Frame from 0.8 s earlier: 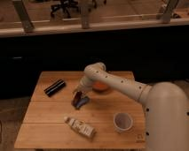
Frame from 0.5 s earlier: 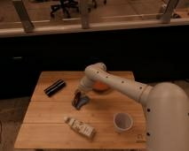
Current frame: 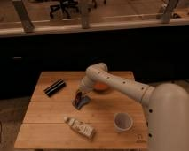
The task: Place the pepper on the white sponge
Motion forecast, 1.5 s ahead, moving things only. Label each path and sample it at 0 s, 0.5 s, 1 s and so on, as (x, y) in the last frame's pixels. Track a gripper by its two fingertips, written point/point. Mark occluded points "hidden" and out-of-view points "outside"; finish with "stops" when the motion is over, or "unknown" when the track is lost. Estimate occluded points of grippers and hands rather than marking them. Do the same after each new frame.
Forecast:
robot's right gripper: (84, 99)/(73, 94) (86, 99)/(72, 93) (87, 99)/(72, 92) (88, 99)/(72, 91)

